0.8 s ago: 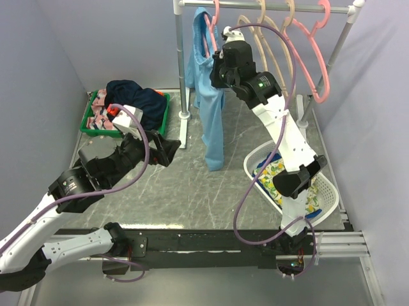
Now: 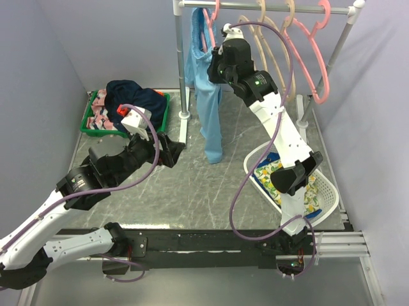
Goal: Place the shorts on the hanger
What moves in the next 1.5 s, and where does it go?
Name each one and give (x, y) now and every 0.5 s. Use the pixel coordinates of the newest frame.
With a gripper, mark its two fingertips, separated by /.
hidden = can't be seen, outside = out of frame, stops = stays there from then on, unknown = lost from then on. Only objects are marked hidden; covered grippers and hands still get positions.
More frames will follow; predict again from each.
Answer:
robot's right gripper: (209, 71)/(210, 71) (209, 74)/(210, 74) (203, 68)/(221, 71) (209, 89)/(233, 91)

